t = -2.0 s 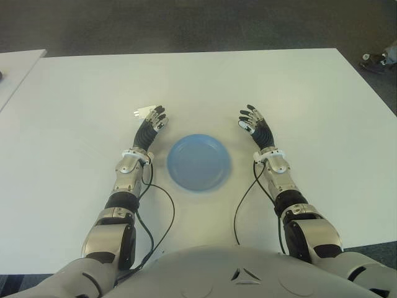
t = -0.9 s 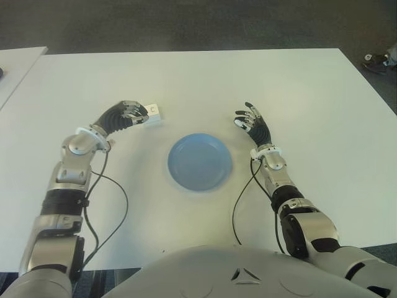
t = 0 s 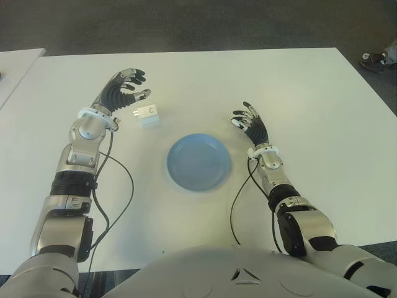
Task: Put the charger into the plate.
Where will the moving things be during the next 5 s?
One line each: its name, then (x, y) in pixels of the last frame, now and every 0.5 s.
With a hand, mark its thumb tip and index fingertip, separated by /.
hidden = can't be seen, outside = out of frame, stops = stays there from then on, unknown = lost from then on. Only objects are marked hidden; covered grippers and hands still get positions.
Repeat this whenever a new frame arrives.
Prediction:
left robot hand: (150, 91)/(145, 73) (160, 94)/(146, 63) (160, 109)/(150, 82) (154, 123)/(145, 100) (157, 126)/(145, 105) (158, 127)/(145, 109) (159, 123)/(144, 107) (159, 123)/(144, 107) (159, 127)/(145, 106) stops
right robot hand: (232, 120)/(243, 102) (232, 120)/(244, 102) (231, 120)/(243, 102) (233, 121)/(244, 103) (234, 122)/(244, 104) (236, 123)/(245, 105) (238, 126)/(247, 106) (239, 126)/(247, 107) (241, 124)/(246, 107) stops

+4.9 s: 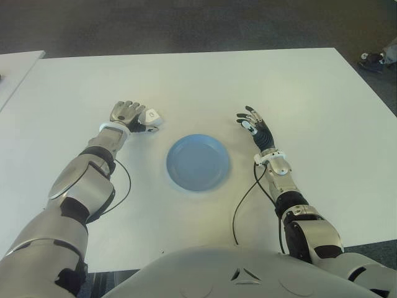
white charger: (151, 118) (151, 118) (151, 118) (151, 118) (151, 118) (151, 118) (151, 118) (150, 119) (151, 119) (152, 119) (159, 113)
left robot hand: (158, 129)/(145, 107) (158, 130)/(143, 108) (157, 129)/(143, 109) (157, 129)/(142, 110) (157, 130)/(141, 110) (157, 130)/(141, 110) (156, 129)/(139, 109) (155, 128)/(138, 109) (155, 128)/(138, 111) (157, 126)/(140, 111) (163, 121)/(149, 104)

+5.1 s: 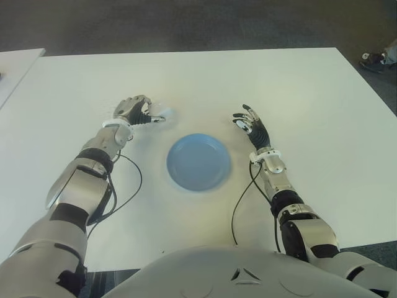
white charger: (160, 111) (168, 102) (175, 107) (192, 136) (203, 157) (210, 169) (209, 169) (204, 160) stops
left robot hand: (165, 119)/(151, 102) (174, 115)/(162, 92) (179, 123)/(171, 96) (192, 150)/(189, 121) (200, 171)/(201, 141) (205, 184)/(209, 153) (205, 184)/(208, 153) (200, 176)/(212, 142) (201, 172)/(212, 133) (203, 168)/(212, 125) (187, 146)/(191, 112)

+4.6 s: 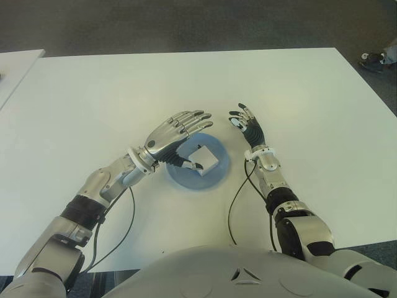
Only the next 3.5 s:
left robot hand: (203, 168)/(212, 124) (183, 140)/(185, 110) (163, 113)/(158, 96) (160, 113)/(154, 100) (162, 120)/(155, 108) (164, 123)/(157, 111) (166, 125)/(158, 113) (167, 127)/(159, 115)
right robot hand: (231, 119)/(239, 104) (232, 119)/(239, 104) (232, 119)/(239, 104) (232, 120)/(239, 105) (233, 121)/(240, 105) (235, 122)/(242, 106) (237, 123)/(244, 107) (238, 124)/(246, 108)

